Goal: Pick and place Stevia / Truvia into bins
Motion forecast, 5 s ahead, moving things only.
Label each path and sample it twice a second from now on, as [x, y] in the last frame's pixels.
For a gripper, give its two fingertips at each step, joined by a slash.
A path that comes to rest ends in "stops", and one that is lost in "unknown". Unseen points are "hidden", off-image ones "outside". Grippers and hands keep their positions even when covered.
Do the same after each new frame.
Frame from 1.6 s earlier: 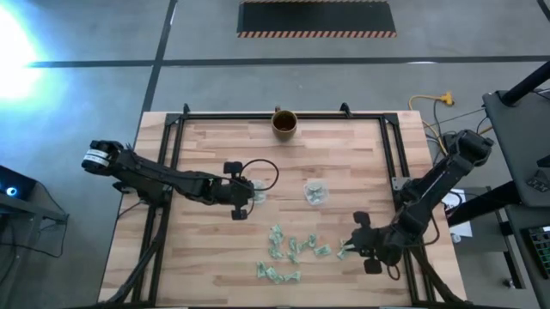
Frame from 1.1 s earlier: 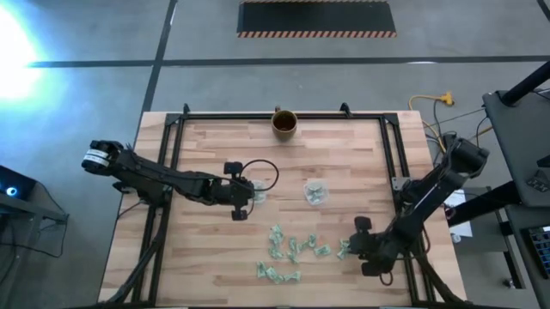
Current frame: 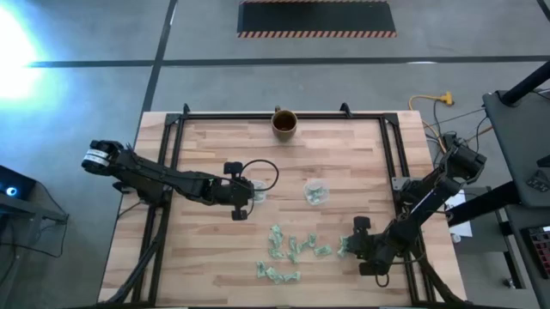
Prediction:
green sweetener packet: [342, 251] [342, 249] [339, 242] [328, 217] [316, 192] stops
robot's left gripper: [252, 185]/[253, 191] [252, 185]/[253, 191] [252, 186]/[253, 191] [252, 185]/[253, 191] [252, 185]/[253, 191] [253, 187]/[254, 192] [263, 214]/[261, 220] [269, 232]/[267, 238] [272, 235]/[270, 240] stops
robot's right gripper: [348, 250]/[347, 246] [347, 247]/[347, 247] [344, 242]/[344, 242] [330, 200]/[330, 200] [321, 188]/[321, 188] [320, 190]/[321, 184] [320, 200]/[321, 194] stops

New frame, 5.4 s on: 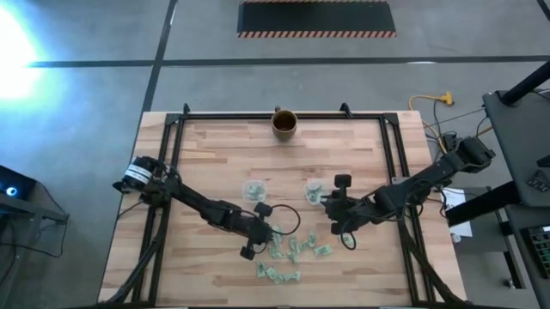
green sweetener packet: [276, 239] [263, 214] [255, 192] stops
robot's left gripper: [272, 237]/[272, 238] [264, 208]/[264, 208] [249, 185]/[249, 185] [249, 184]/[250, 189] [251, 185]/[252, 191] stops
robot's right gripper: [321, 201]/[322, 197] [322, 201]/[322, 198] [322, 201]/[322, 198] [322, 201]/[322, 198] [328, 223]/[328, 220] [344, 240]/[343, 238] [342, 241]/[342, 234] [341, 243]/[341, 234] [341, 243]/[340, 234] [339, 245]/[338, 237] [340, 241]/[340, 240]

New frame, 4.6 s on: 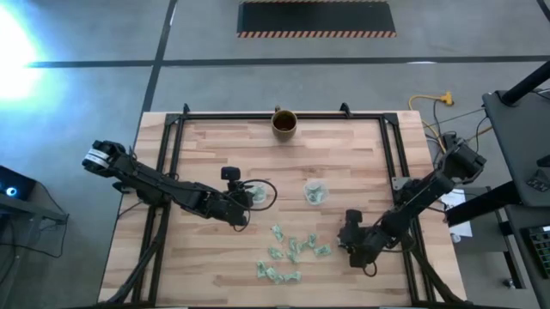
green sweetener packet: [344, 241] hidden hidden hidden [313, 186] [312, 186] [314, 187] stops
robot's left gripper: [253, 185]/[254, 192] [253, 185]/[253, 192] [253, 185]/[253, 192] [253, 185]/[254, 192] [253, 185]/[254, 192] [254, 186]/[255, 192] [269, 219]/[267, 226] [282, 230]/[279, 236] [286, 234]/[283, 240] [283, 232]/[280, 238] [282, 233]/[281, 235]
robot's right gripper: [339, 245]/[339, 237] [340, 240]/[340, 240] [328, 224]/[328, 224] [315, 186]/[315, 186] [310, 184]/[310, 184] [309, 187]/[310, 181] [310, 191]/[310, 183] [316, 193]/[316, 186] stops

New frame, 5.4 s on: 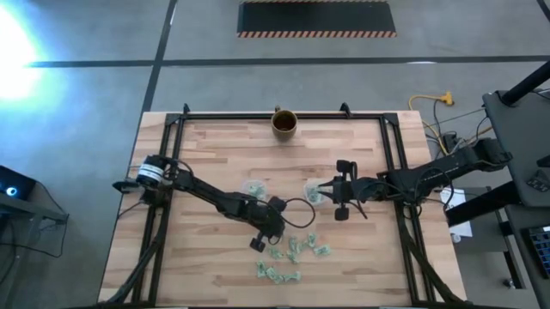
robot's left gripper: [282, 232]/[282, 232] [286, 225]/[286, 225] [281, 201]/[281, 201] [261, 185]/[261, 185] [256, 185]/[256, 187] [256, 183]/[256, 189] [255, 188]/[255, 194] stops
robot's right gripper: [318, 191]/[319, 187] [319, 191]/[319, 187] [319, 191]/[319, 187] [319, 191]/[319, 188] [318, 191]/[319, 188] [317, 212]/[316, 208] [316, 230]/[315, 226] [315, 236]/[314, 233] [315, 239]/[314, 233] [324, 251]/[323, 246] [327, 249]/[325, 241]

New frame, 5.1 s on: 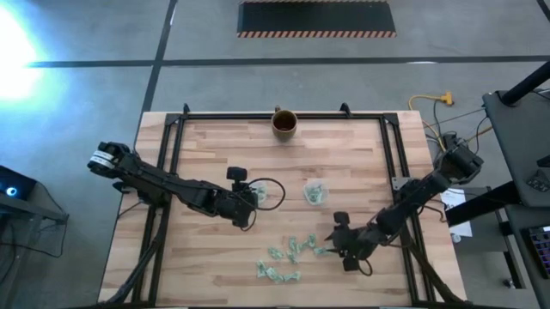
green sweetener packet: [322, 251] [322, 251] [323, 252] [320, 228] [319, 213] [317, 201] [316, 193] stops
green sweetener packet: [276, 253] [276, 253] [276, 253] [276, 253] [276, 253] [276, 253] [276, 253] [276, 253] [276, 251] [271, 237] [260, 209]
robot's left gripper: [255, 188]/[255, 194] [255, 188]/[255, 194] [255, 188]/[255, 194] [255, 188]/[255, 194] [256, 188]/[256, 194] [256, 188]/[256, 194] [265, 217]/[264, 223] [273, 248]/[271, 252] [272, 248]/[271, 252] [272, 249]/[272, 249] [264, 217]/[264, 217]
robot's right gripper: [327, 250]/[325, 241] [325, 256]/[324, 246] [326, 252]/[325, 249] [321, 232]/[321, 232] [319, 194]/[319, 194] [320, 192]/[322, 188] [319, 199]/[320, 191] stops

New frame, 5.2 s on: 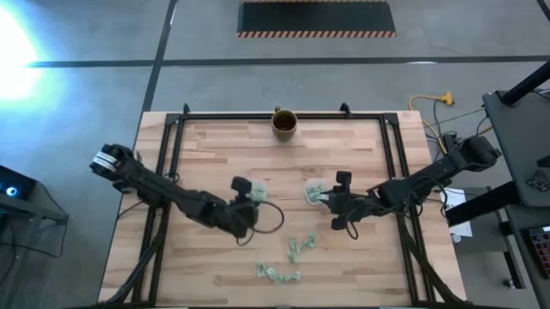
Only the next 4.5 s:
robot's left gripper: [259, 200]/[259, 200] [251, 188]/[251, 188] [252, 187]/[252, 191] [256, 196]/[256, 201] stops
robot's right gripper: [320, 198]/[320, 194] [320, 199]/[320, 194] [320, 198]/[320, 194] [320, 216]/[319, 212] [320, 236]/[319, 232] [317, 237]/[317, 230] [312, 241]/[313, 231] [313, 239]/[312, 234] [312, 236]/[312, 236] [320, 235]/[320, 235]

